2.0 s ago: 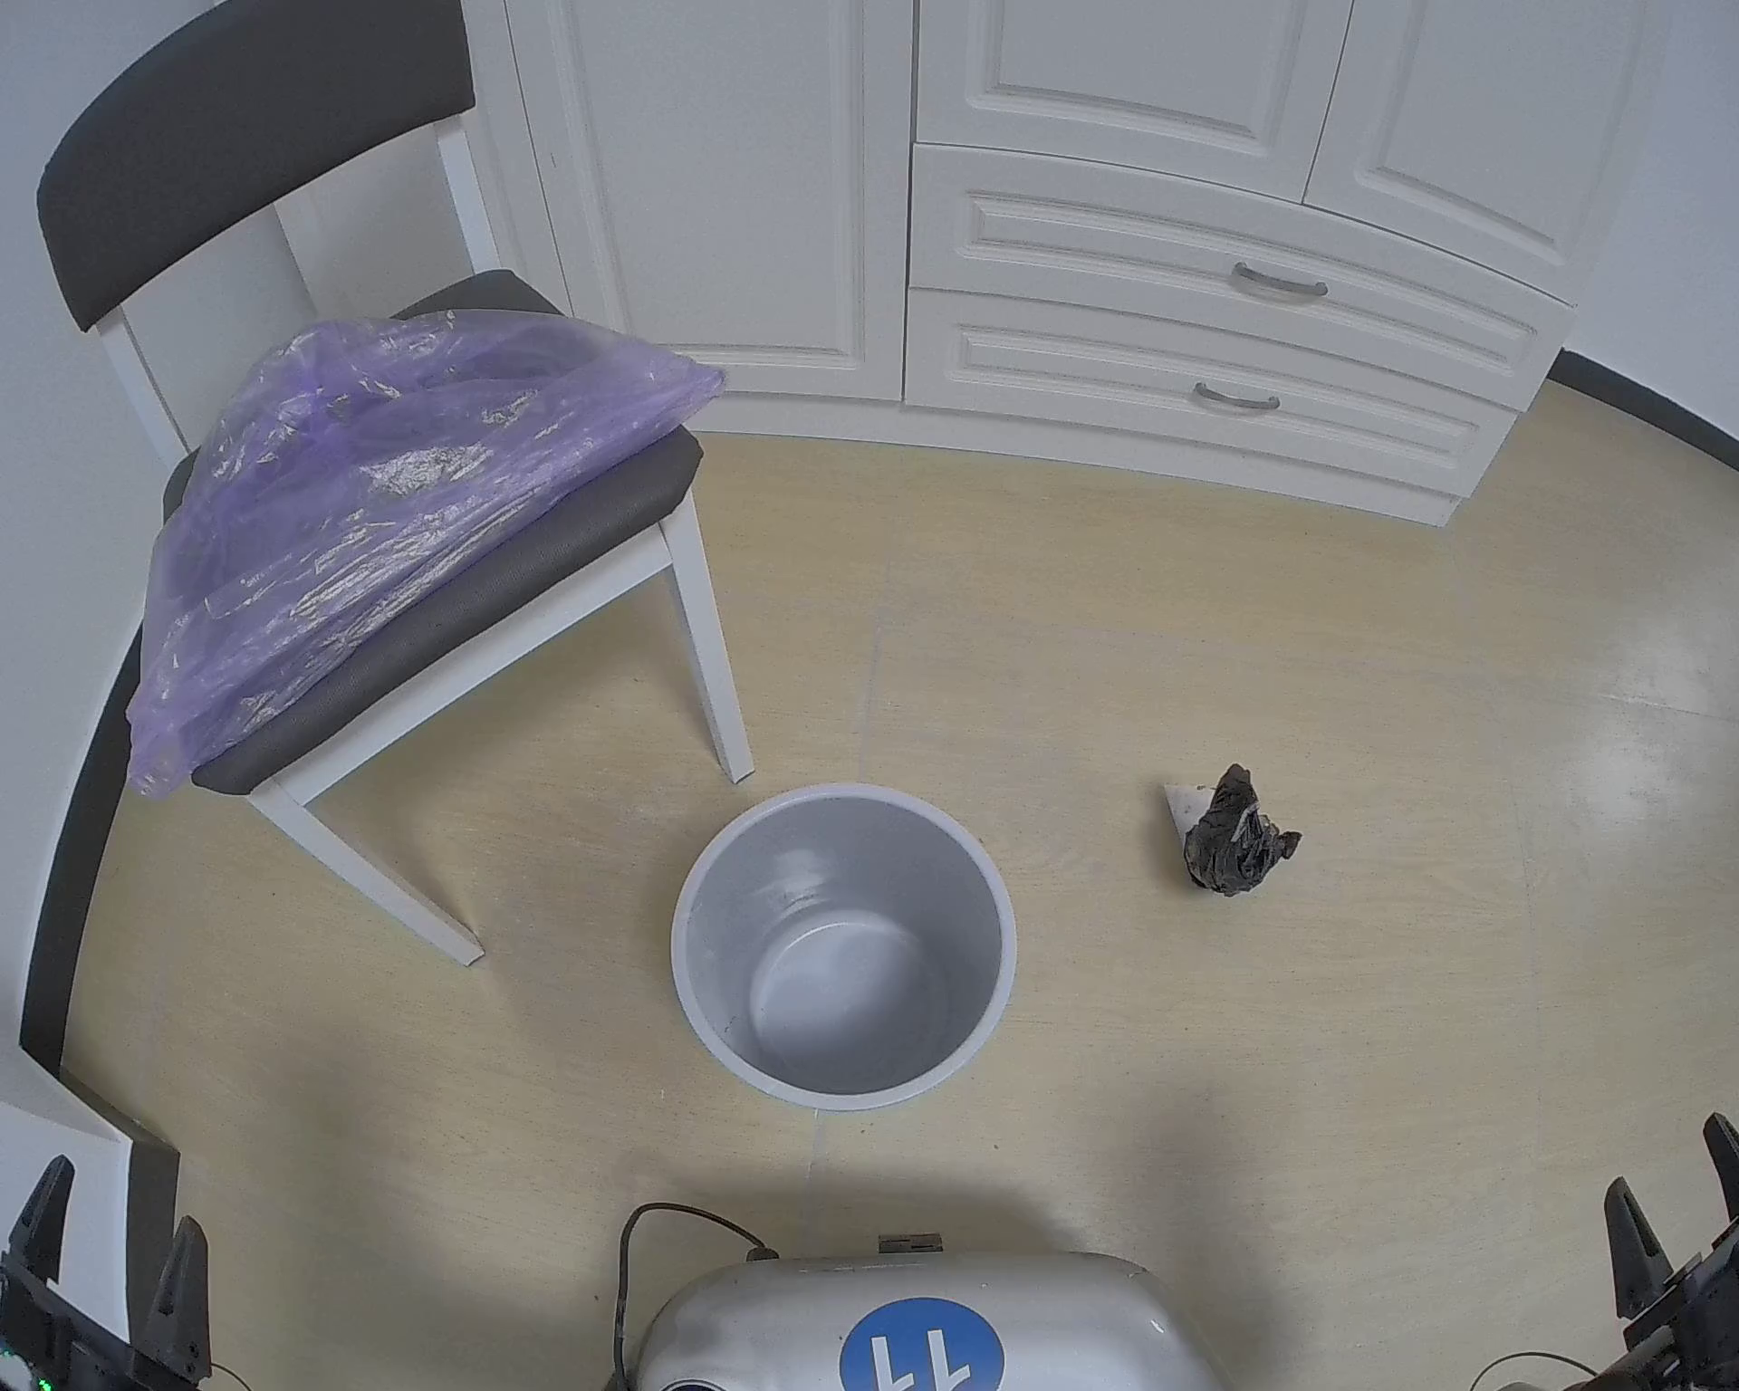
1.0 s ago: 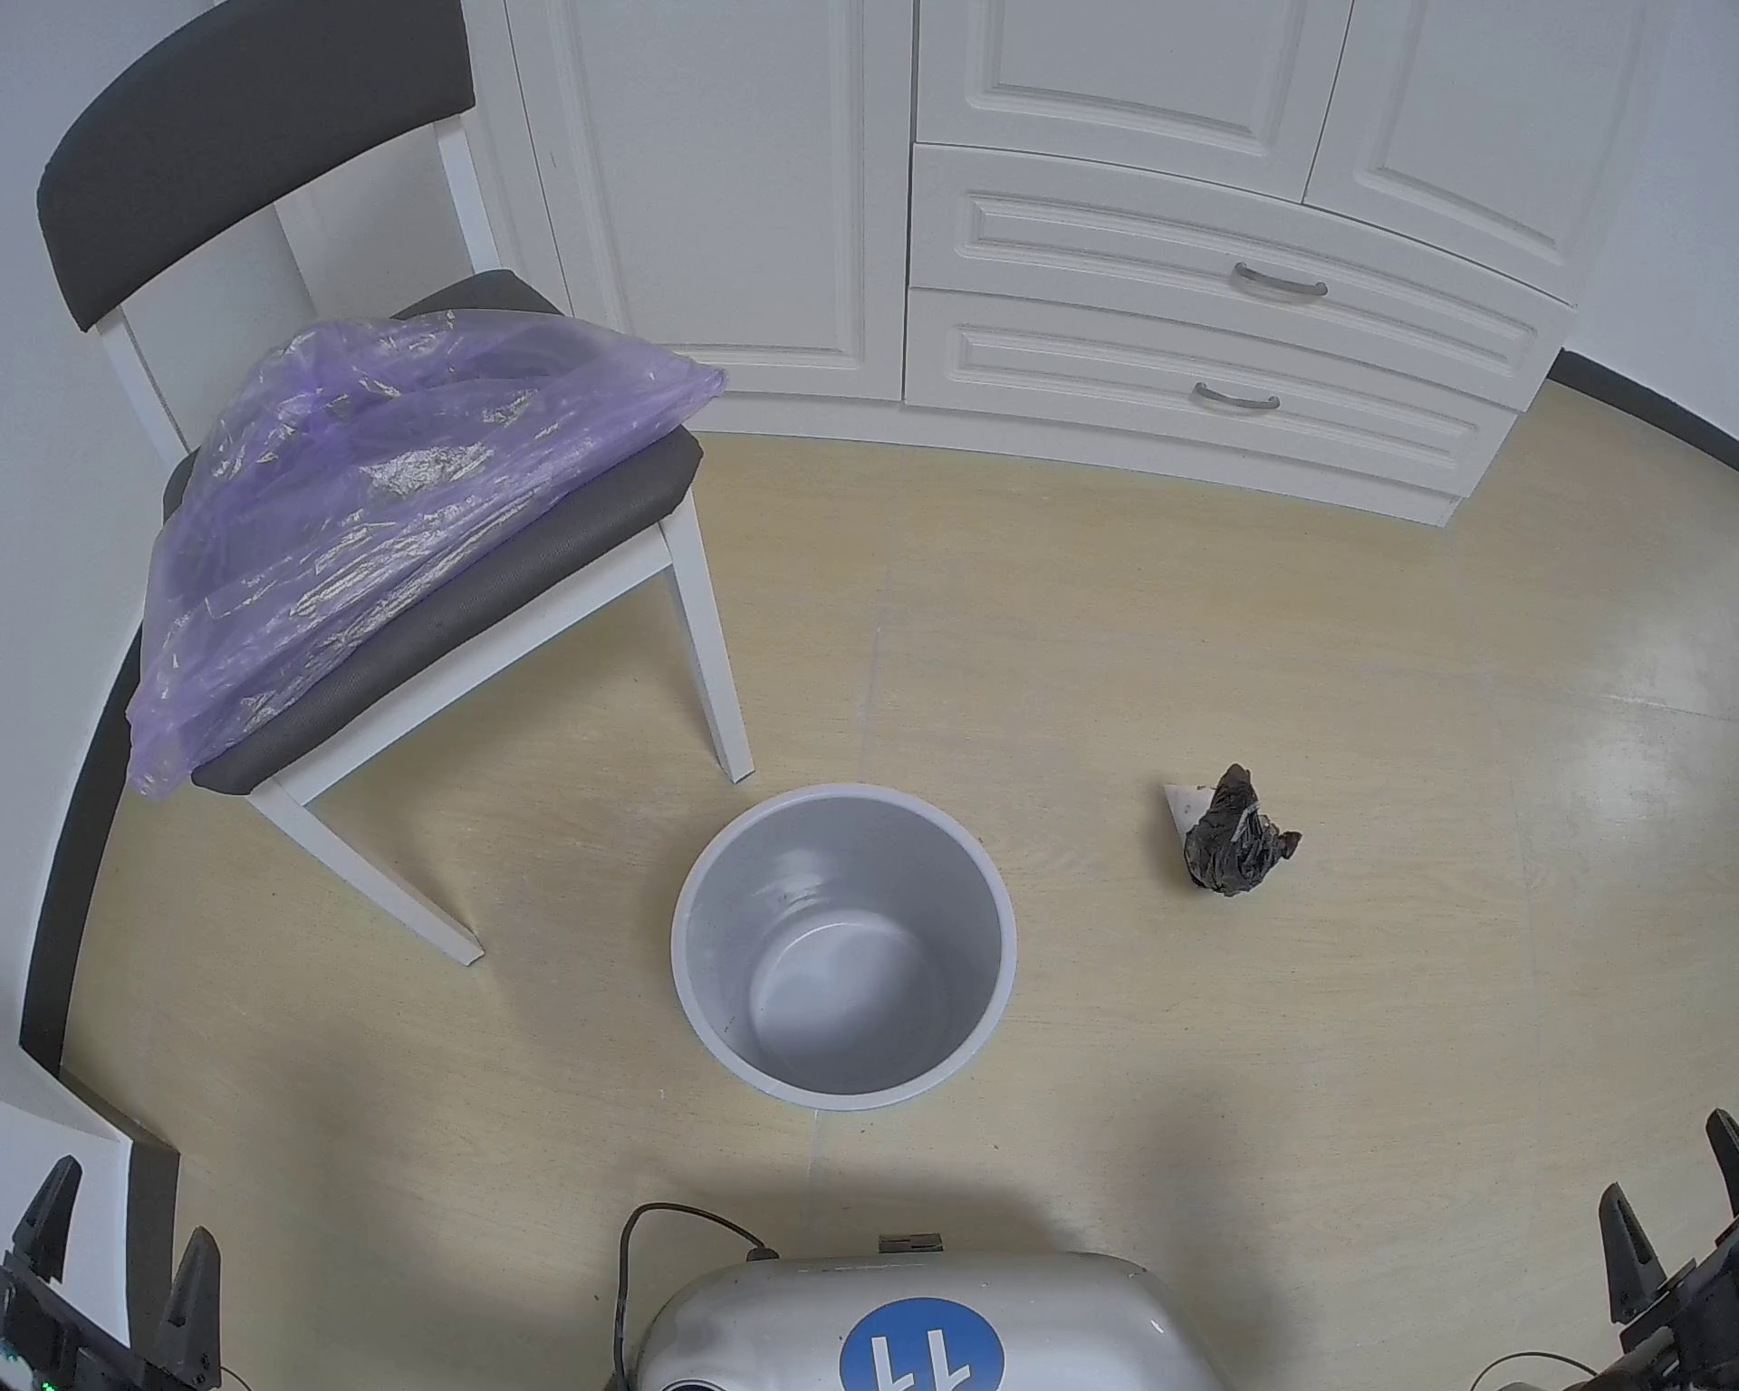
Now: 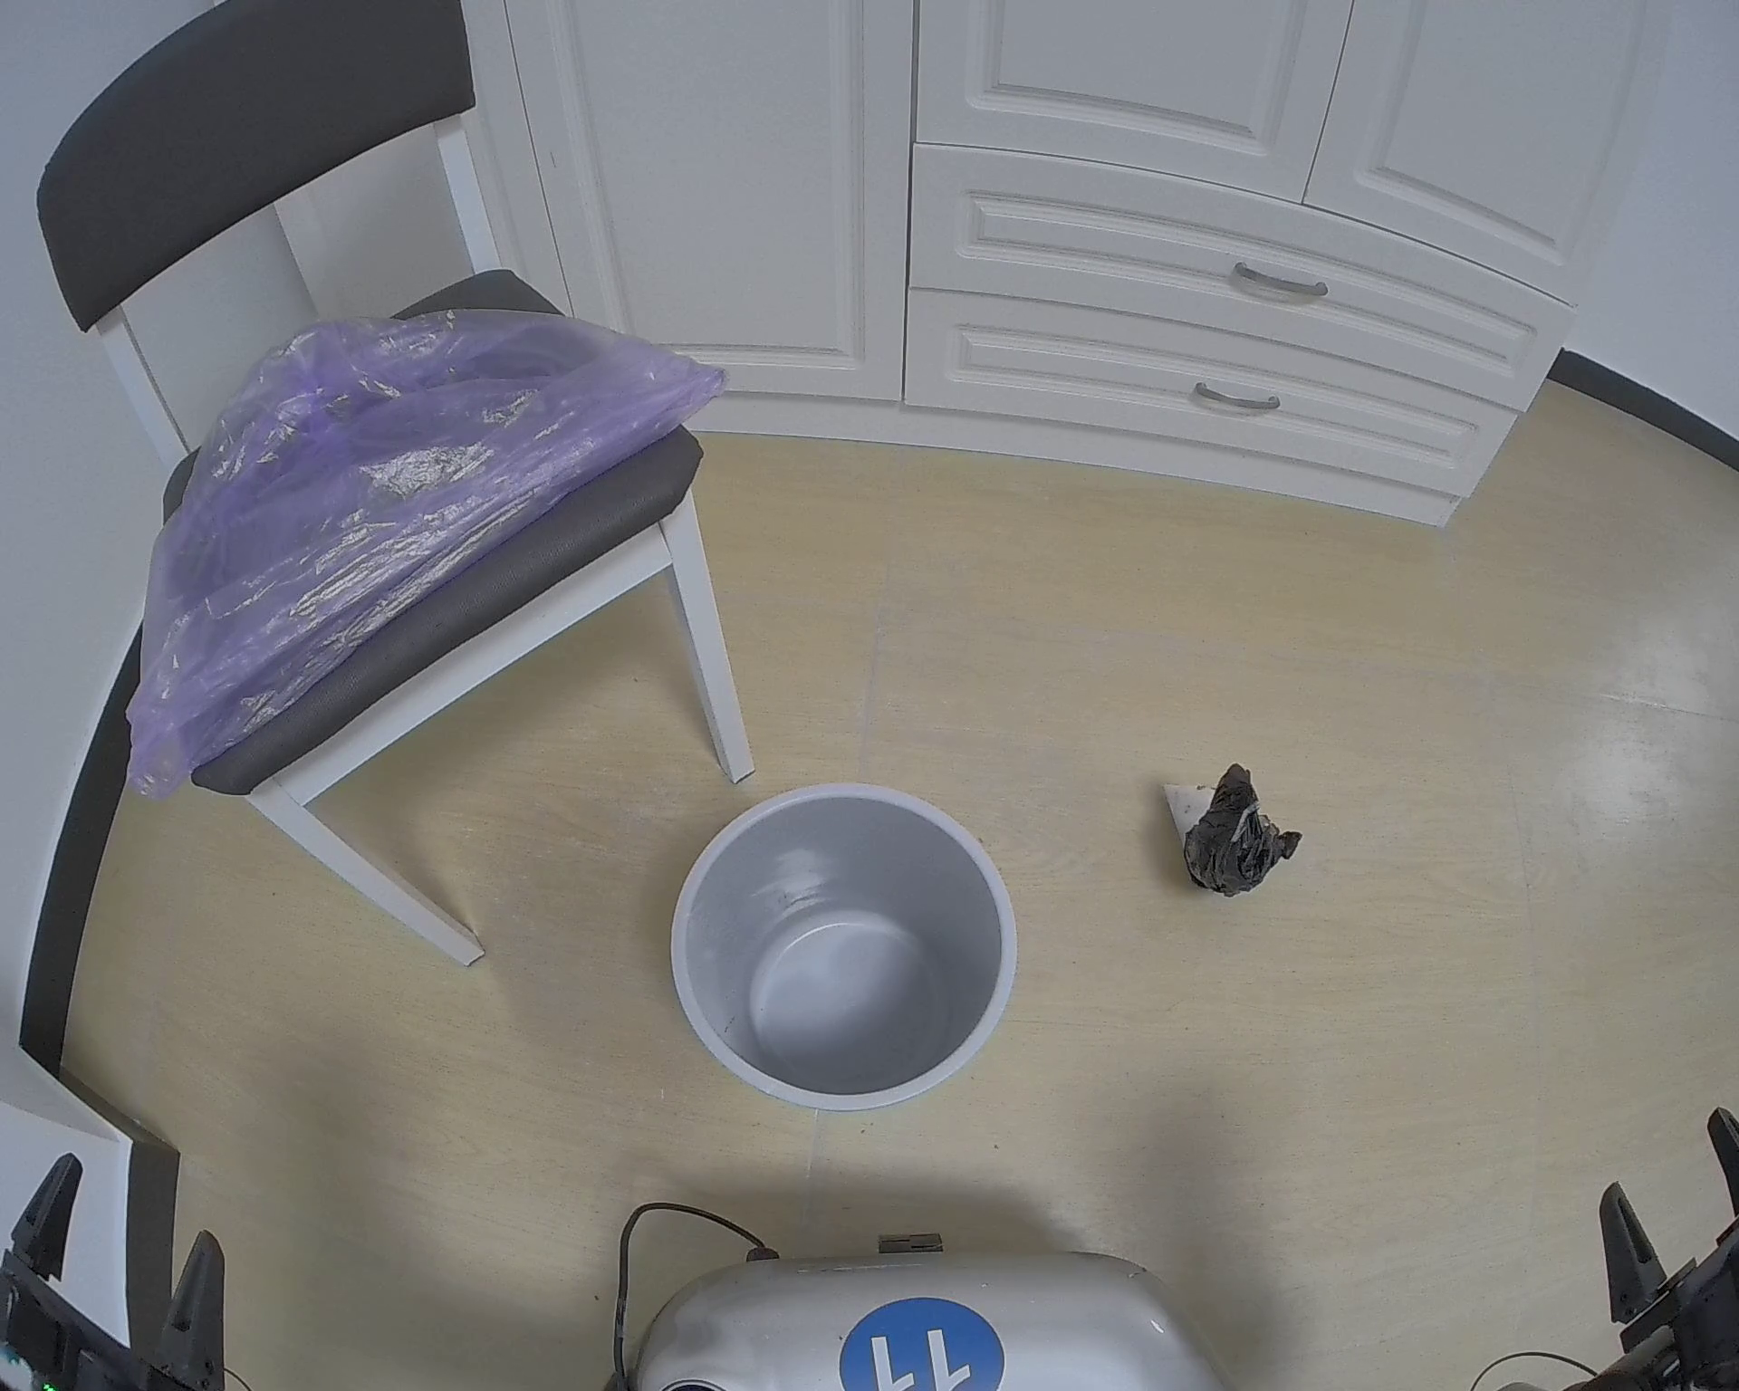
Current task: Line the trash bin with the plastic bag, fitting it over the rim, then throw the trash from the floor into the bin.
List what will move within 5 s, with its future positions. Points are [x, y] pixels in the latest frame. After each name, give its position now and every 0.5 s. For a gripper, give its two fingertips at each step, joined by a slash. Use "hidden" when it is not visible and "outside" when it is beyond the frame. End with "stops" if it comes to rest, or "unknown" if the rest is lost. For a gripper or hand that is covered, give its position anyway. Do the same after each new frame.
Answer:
robot's left gripper: [76, 1162]/[206, 1233] [73, 1167]/[189, 1219] [74, 1166]/[192, 1221] [5, 1096]/[111, 1161] outside/[109, 1129] outside/[102, 877] outside/[96, 844] [15, 800]/[129, 808] [57, 782]/[158, 781] [73, 777]/[170, 771] [48, 744]/[143, 724]
robot's right gripper: [1613, 1190]/[1712, 1119] [1620, 1183]/[1712, 1121] [1622, 1180]/[1714, 1120] [1645, 1158]/[1732, 1100] outside [1717, 649]/outside [1515, 537]/[1625, 592] [1347, 528]/[1486, 600] [1339, 522]/[1479, 596] [1318, 539]/[1462, 609] [1338, 503]/[1477, 584]

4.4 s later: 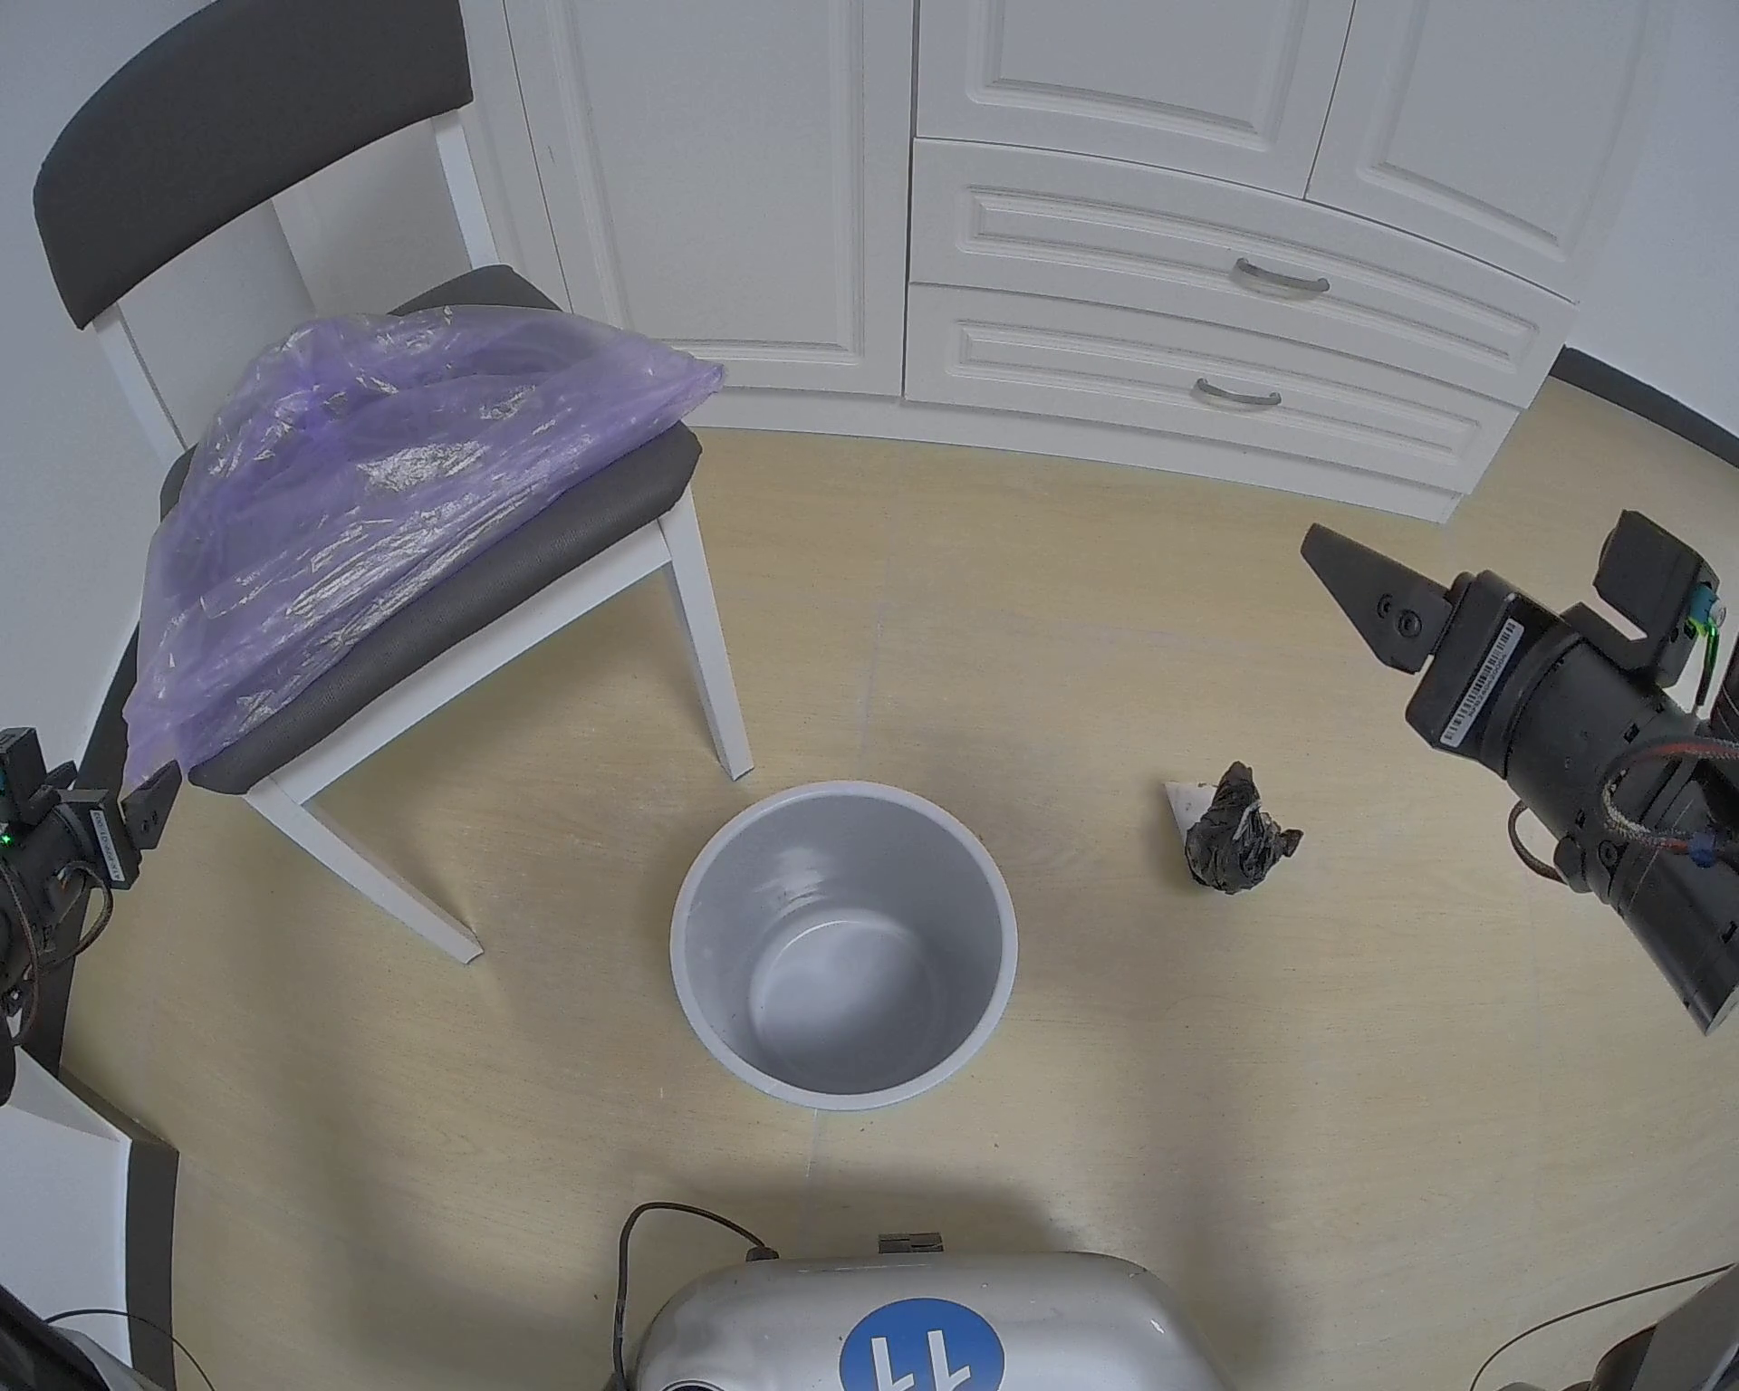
robot's left gripper: [70, 774]/[168, 770] [60, 751]/[155, 735] outside/[90, 664] [58, 747]/[153, 724] [63, 751]/[155, 726] [48, 674]/[137, 642] [34, 655]/[125, 623] [20, 635]/[113, 603] [59, 609]/[64, 608] [70, 605]/[75, 603] [164, 537]/[170, 537]
robot's right gripper: [1319, 539]/[1463, 609] [1334, 510]/[1474, 589] [1351, 487]/[1487, 573] [1351, 504]/[1489, 584] [1354, 499]/[1491, 580] [1388, 466]/[1516, 558] [1391, 461]/[1518, 555] [1381, 461]/[1509, 555] [1362, 495]/[1495, 578] [1237, 518]/[1405, 566] [1240, 565]/[1418, 579]

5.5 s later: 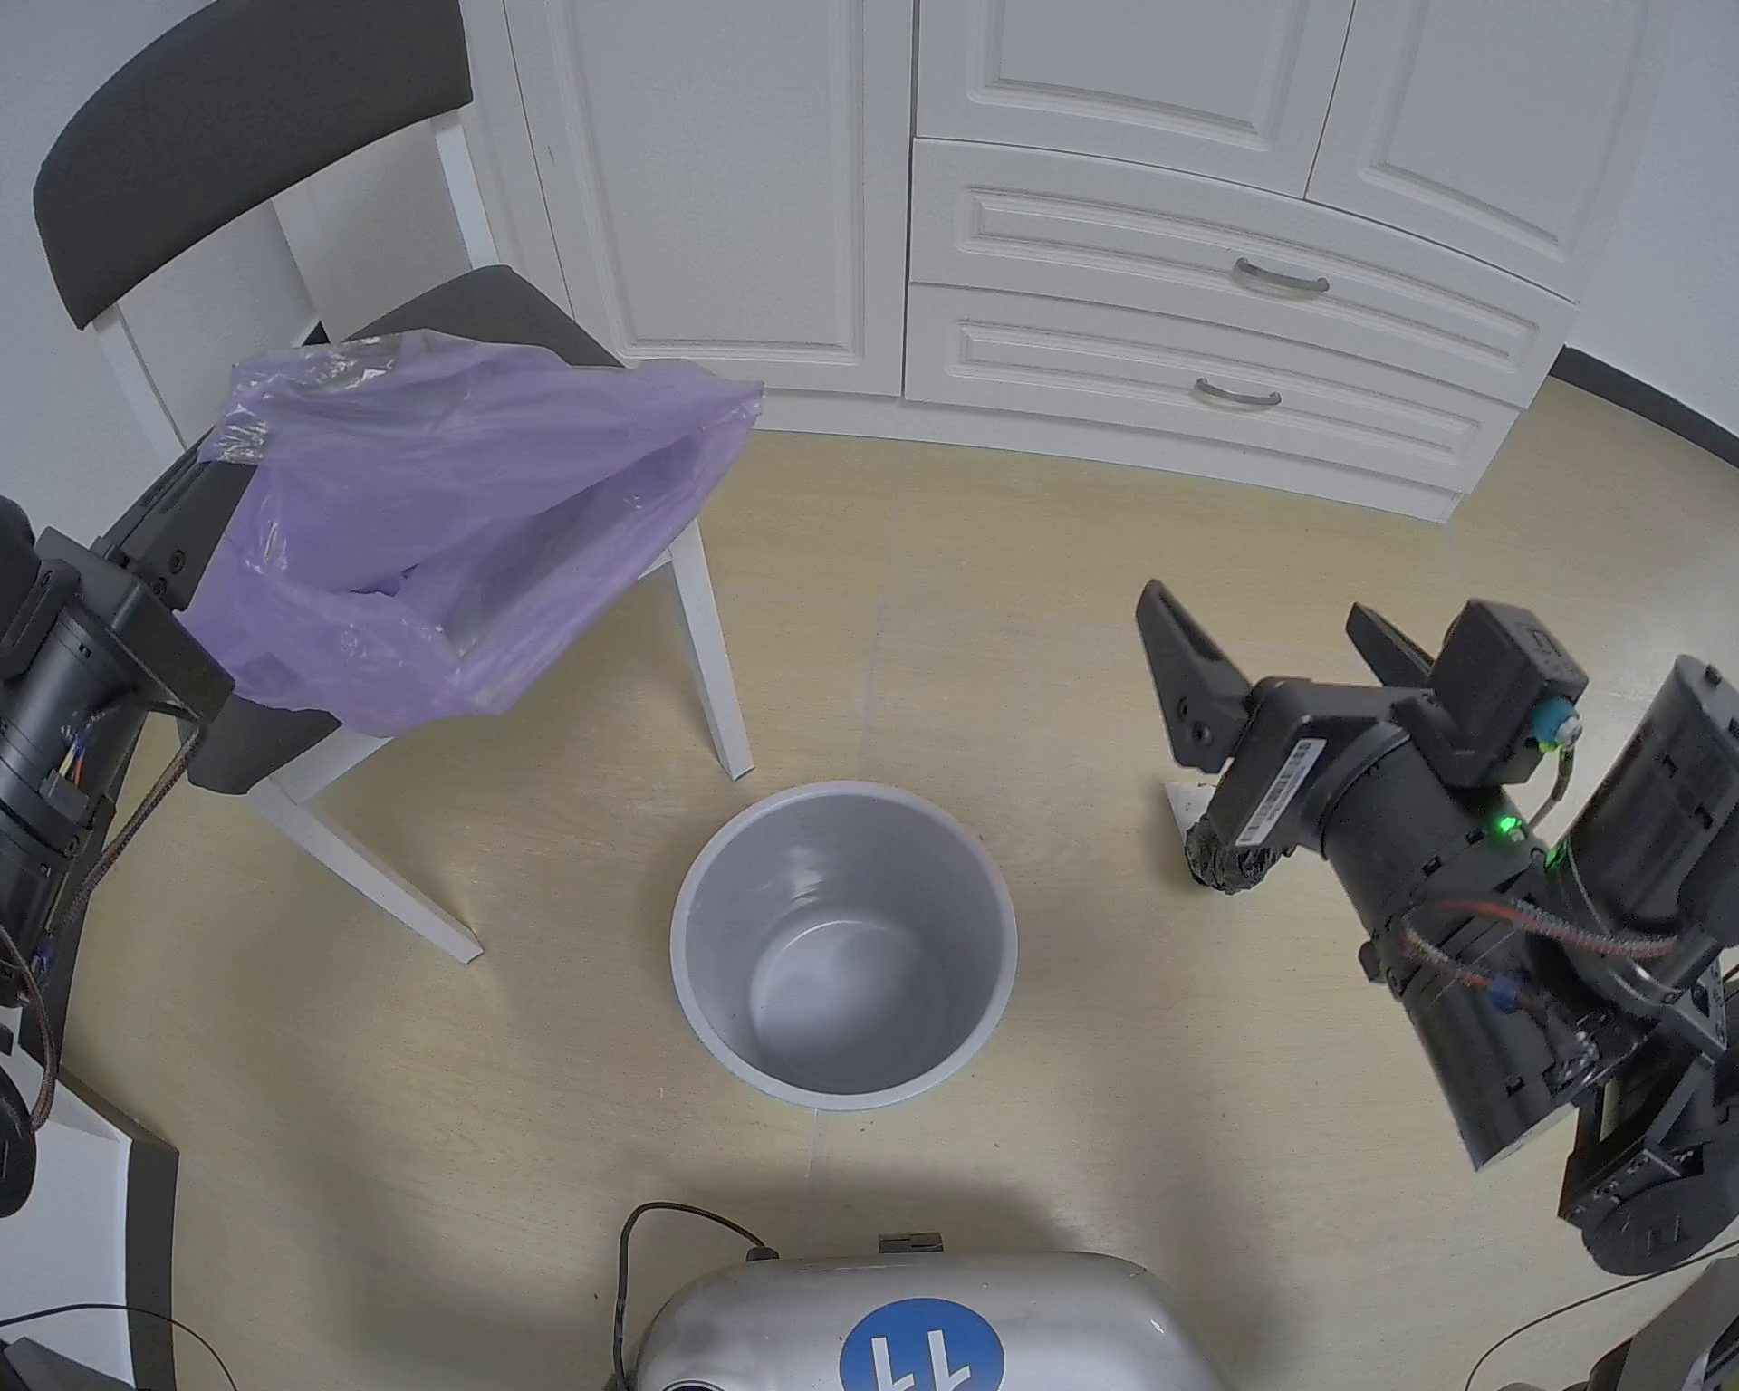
purple plastic bag: [456, 516] [535, 596] [639, 713] [662, 819] [630, 857] [551, 806] [487, 742] [471, 698] [490, 695] [477, 711] [460, 702]
robot's left gripper: [257, 415]/[264, 416] [354, 458]/[363, 461] [485, 589]/[495, 598] [464, 592]/[474, 603] [349, 473]/[357, 481] [287, 411]/[293, 417] [230, 342]/[235, 345] [182, 266]/[185, 266] [159, 246]/[161, 244] [145, 249]/[147, 248] [144, 251]/[147, 249]
robot's right gripper: [1157, 597]/[1352, 618] [1056, 721]/[1267, 705] [1022, 760]/[1234, 736] [1021, 940]/[1208, 874] [1022, 994]/[1197, 924] [904, 991]/[1071, 956] [818, 870]/[979, 917] [823, 956]/[1001, 964] [829, 968]/[1002, 975] [894, 949]/[1067, 944] [821, 980]/[990, 965]

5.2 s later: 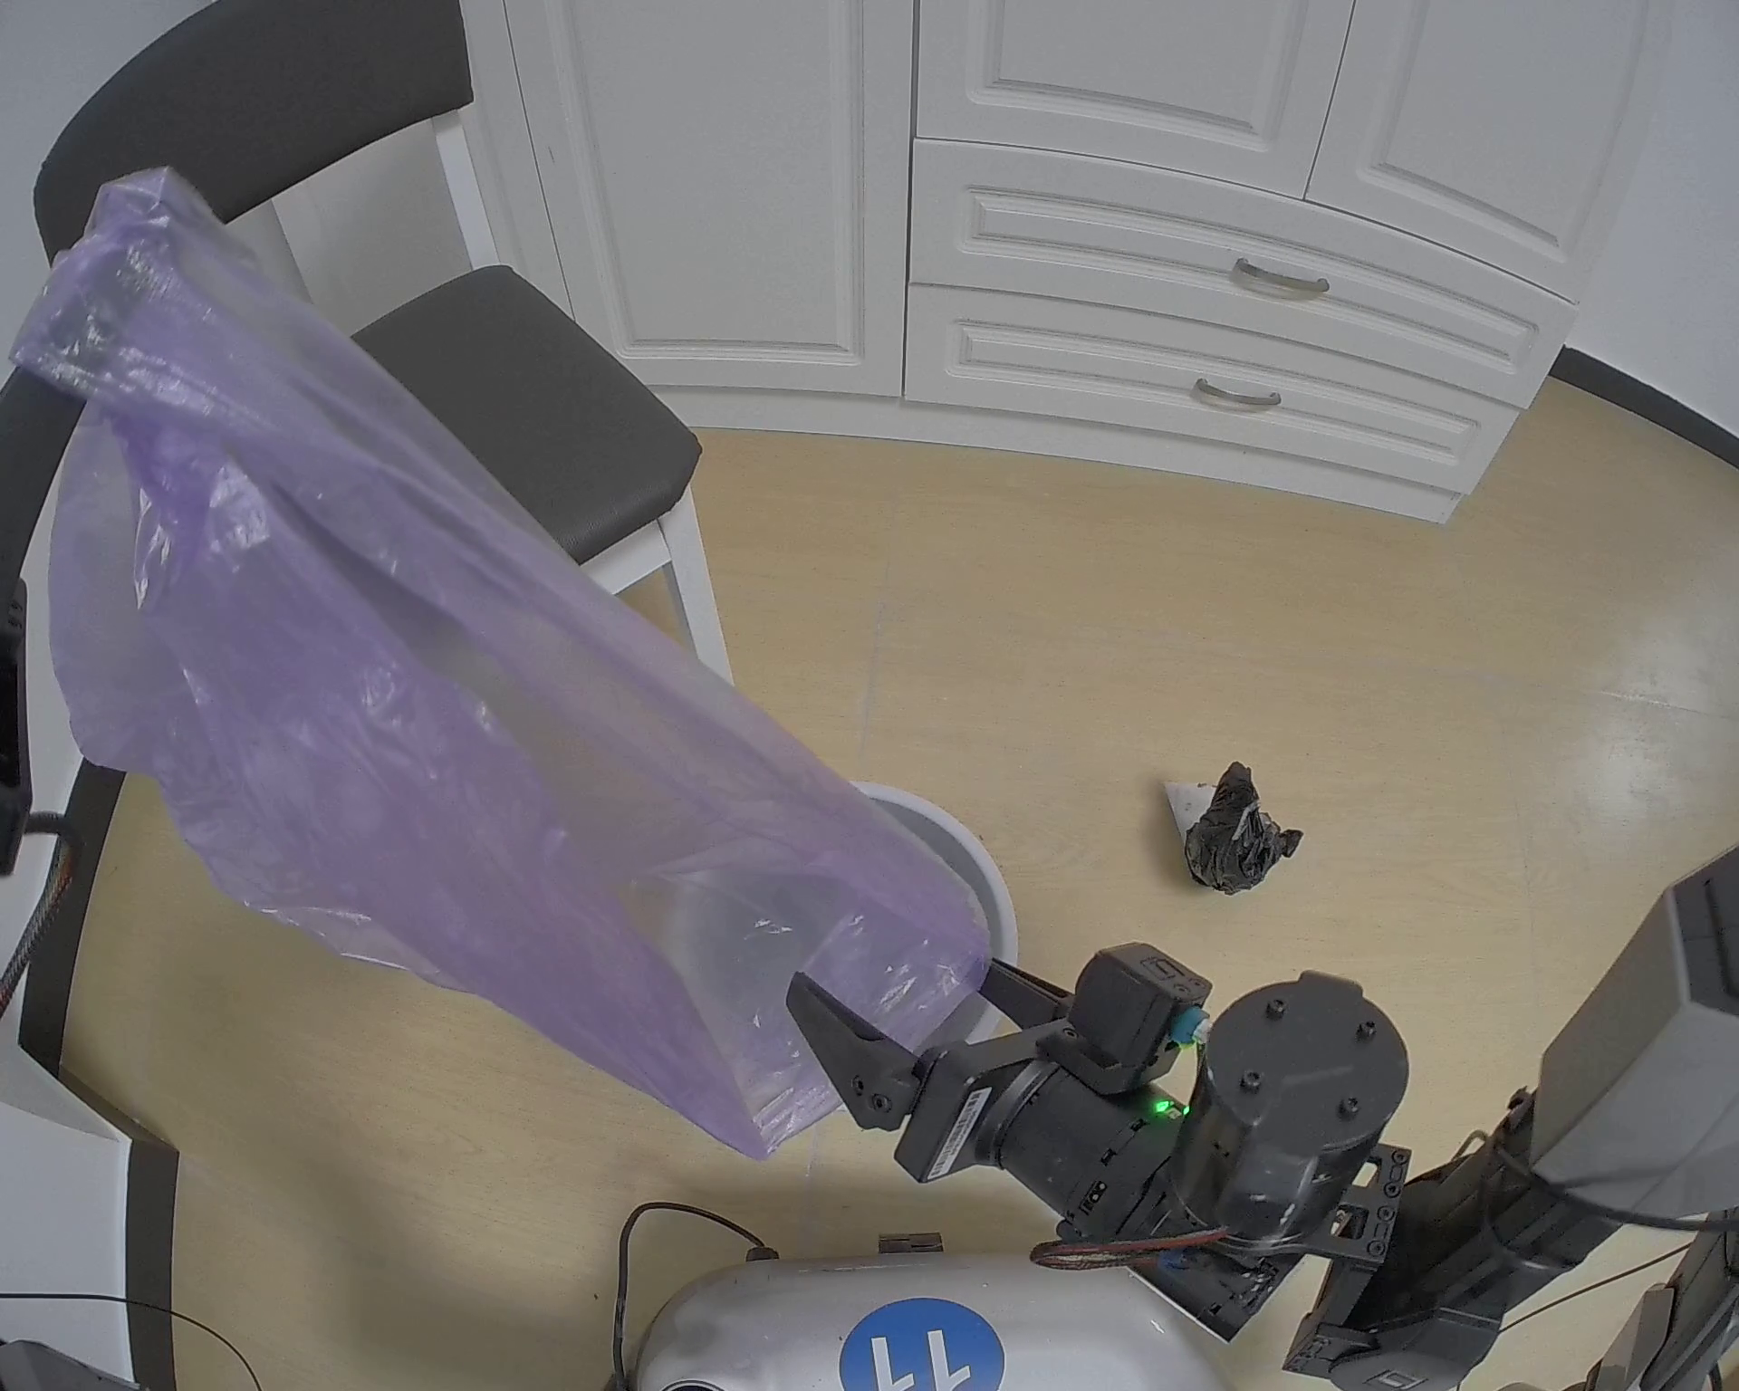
purple plastic bag: [454, 695] [435, 704] [447, 738] [459, 764] [469, 752] [475, 746] [494, 744] [575, 744] [784, 784] [901, 871] [925, 963]
robot's left gripper: [144, 249]/[146, 248] [146, 250]/[148, 249] [166, 265]/[168, 264] [173, 270]/[176, 269] [177, 274]/[180, 274] [175, 272]/[178, 271] [175, 273]/[178, 272] [237, 330]/[241, 331] [480, 522]/[490, 526] [524, 744]/[533, 749] [474, 787]/[483, 792]
robot's right gripper: [802, 988]/[967, 963] [790, 1045]/[948, 1007] [779, 1019]/[937, 990] [865, 1039]/[873, 1037] [872, 1033]/[900, 1026] [768, 1069]/[927, 1029] [826, 1044]/[856, 1037] [918, 963]/[927, 960] [1067, 864]/[1076, 862] [1240, 789]/[1249, 788] [1323, 881]/[1331, 877]

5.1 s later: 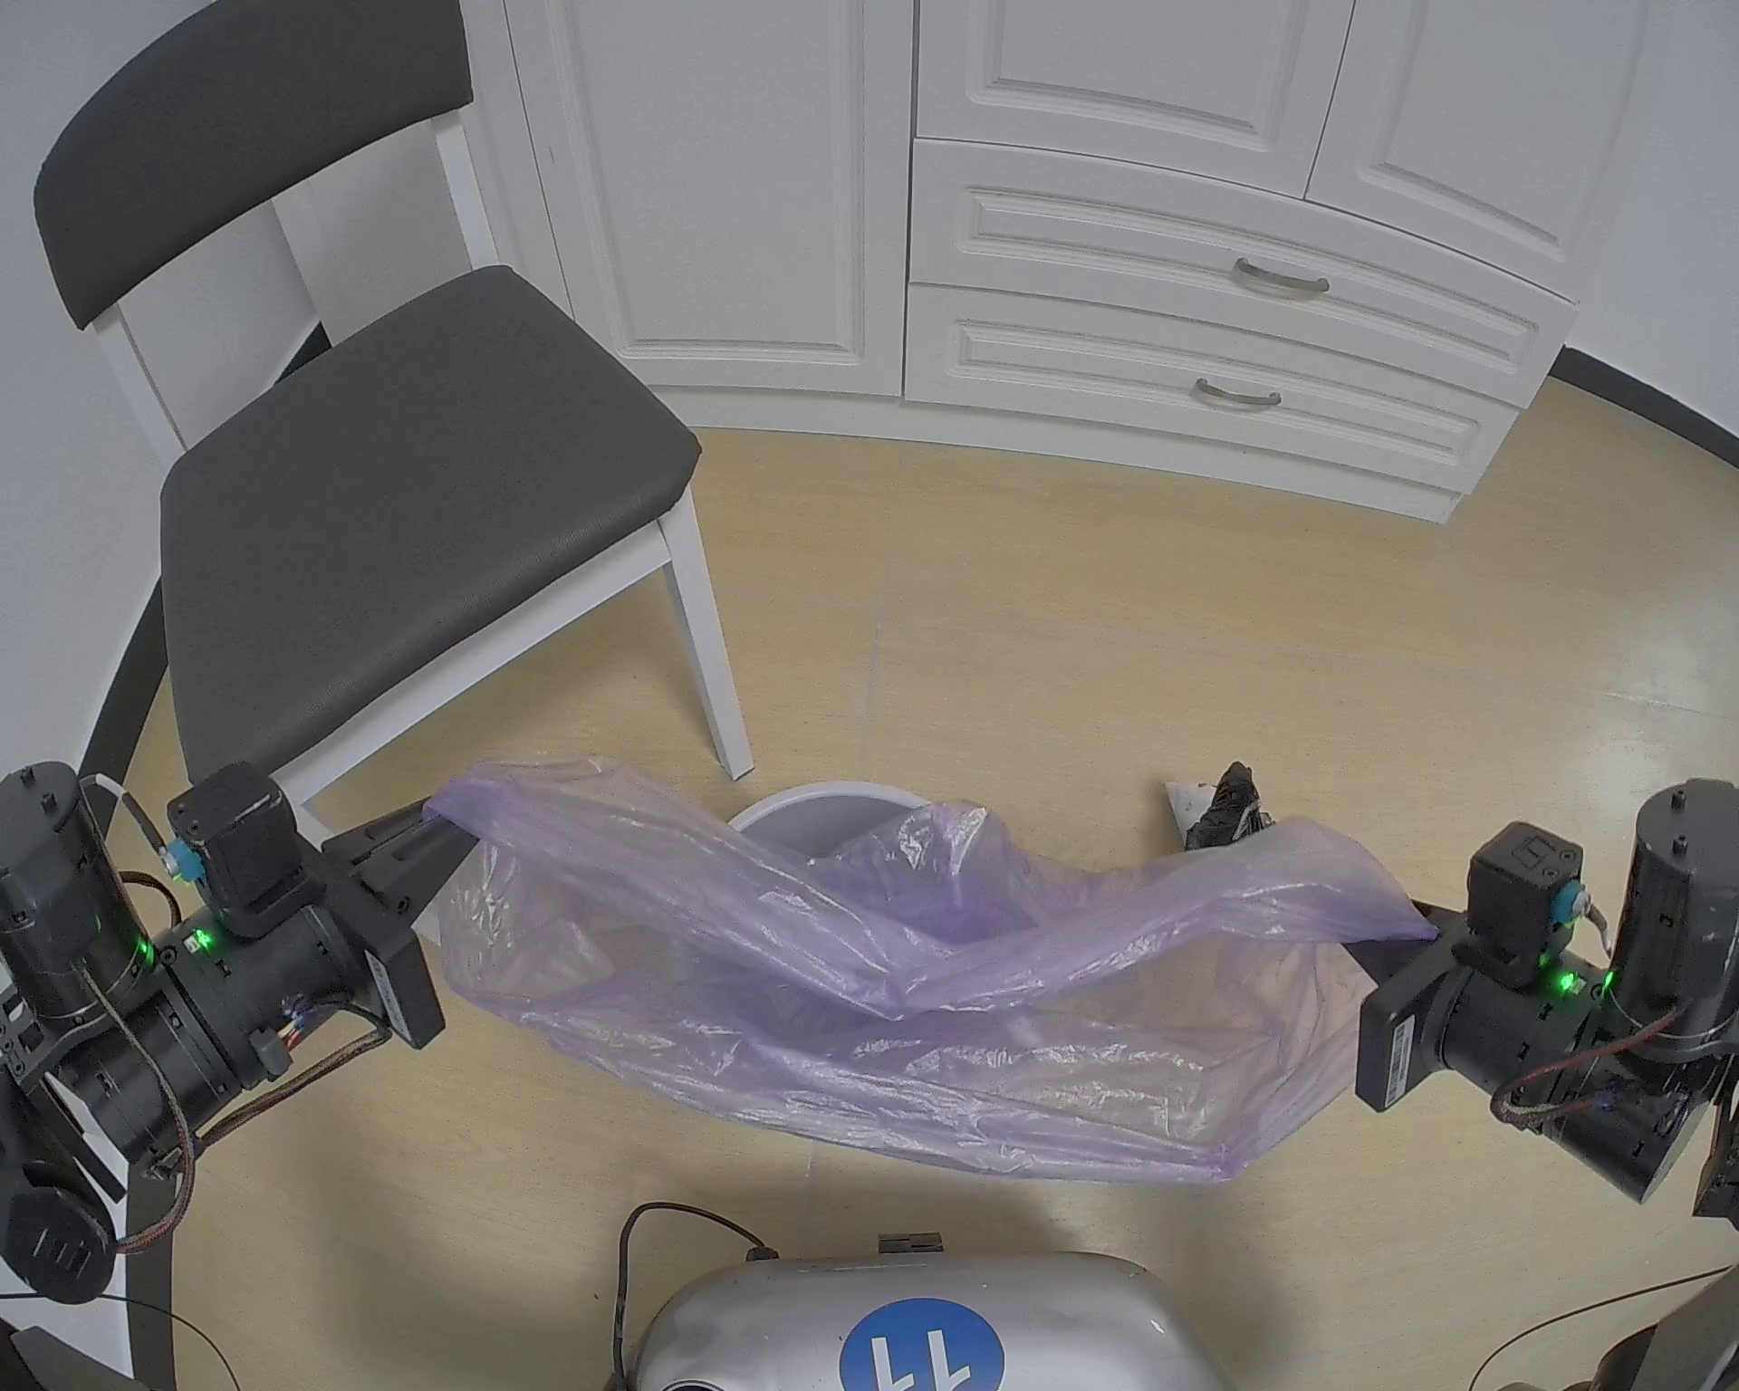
purple plastic bag: [929, 981] [913, 979] [897, 978] [902, 975] [891, 965] [915, 978] [940, 992] [911, 995] [851, 1007] [840, 1030] [839, 1029]
robot's left gripper: [472, 799]/[481, 804] [423, 794]/[431, 799] [401, 787]/[409, 792] [379, 785]/[386, 790] [366, 775]/[373, 780] [431, 785]/[438, 790] [532, 819]/[540, 826] [619, 901]/[628, 910] [653, 885]/[662, 893] [677, 902]/[686, 909] [685, 876]/[693, 882]
robot's right gripper: [1333, 906]/[1341, 901] [1350, 971]/[1357, 965] [1372, 977]/[1379, 970] [1392, 979]/[1400, 972] [1405, 975]/[1411, 968] [1376, 940]/[1383, 933] [1315, 952]/[1323, 945] [1175, 939]/[1185, 933] [1018, 983]/[1027, 978] [986, 971]/[995, 967] [978, 1015]/[987, 1013]

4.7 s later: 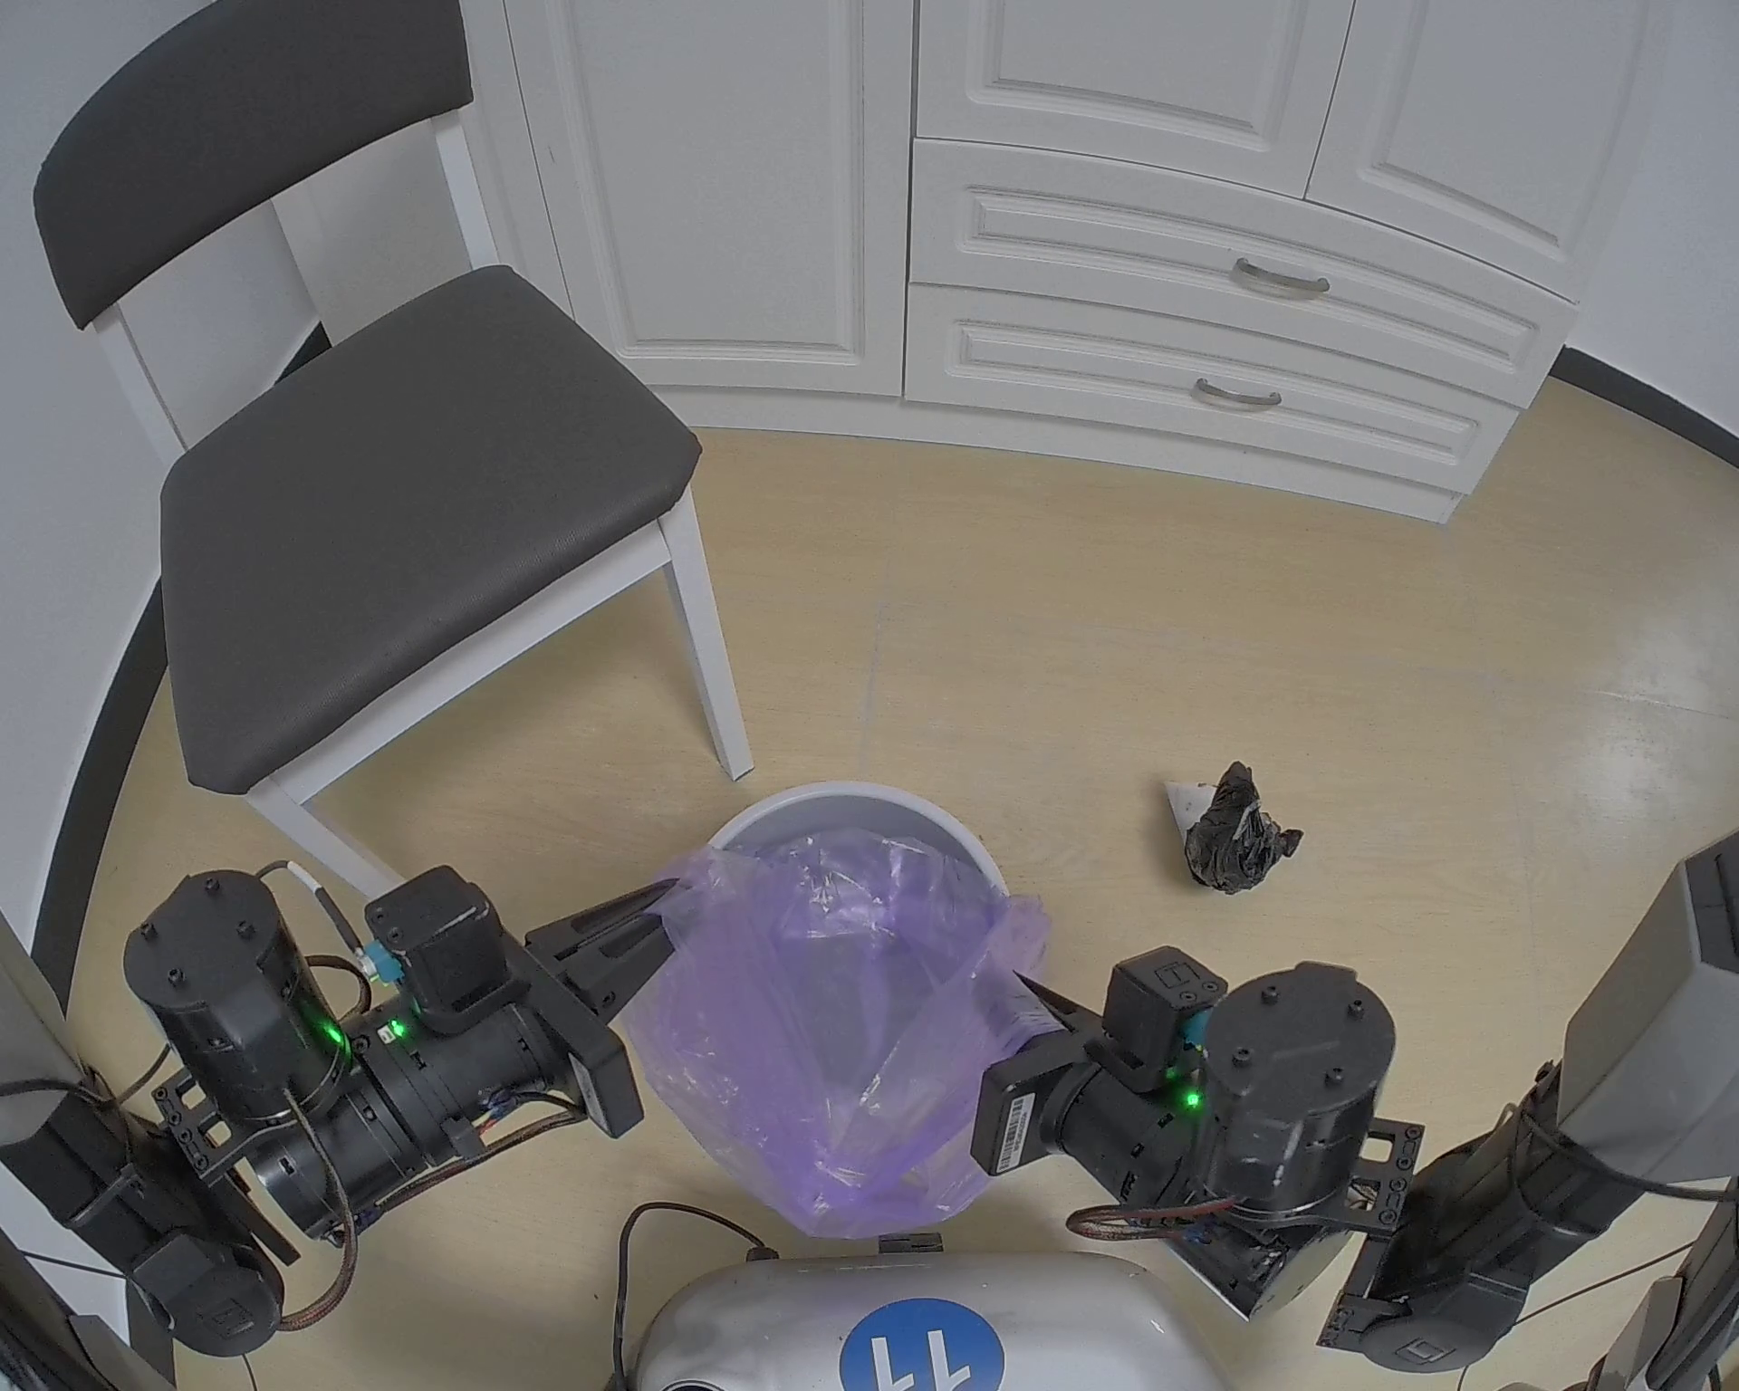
purple plastic bag: [842, 1024] [837, 1032] [848, 1062] [834, 1033] [829, 1012] [814, 999] [818, 985] [829, 971] [840, 956] [871, 970] [883, 962]
robot's left gripper: [683, 892]/[691, 899] [682, 876]/[691, 881] [678, 905]/[687, 910] [683, 852]/[691, 855] [774, 907]/[782, 909] [792, 923]/[801, 925] [783, 920]/[792, 924] [805, 943]/[814, 947] [852, 974]/[860, 977] [822, 938]/[830, 939] [817, 938]/[823, 938]
robot's right gripper: [984, 985]/[992, 983] [963, 974]/[972, 974] [979, 970]/[988, 970] [937, 963]/[945, 964] [864, 935]/[872, 936] [810, 951]/[818, 953] [787, 925]/[794, 927] [894, 926]/[900, 927] [985, 901]/[991, 902] [1041, 827]/[1047, 828] [1063, 793]/[1069, 794]

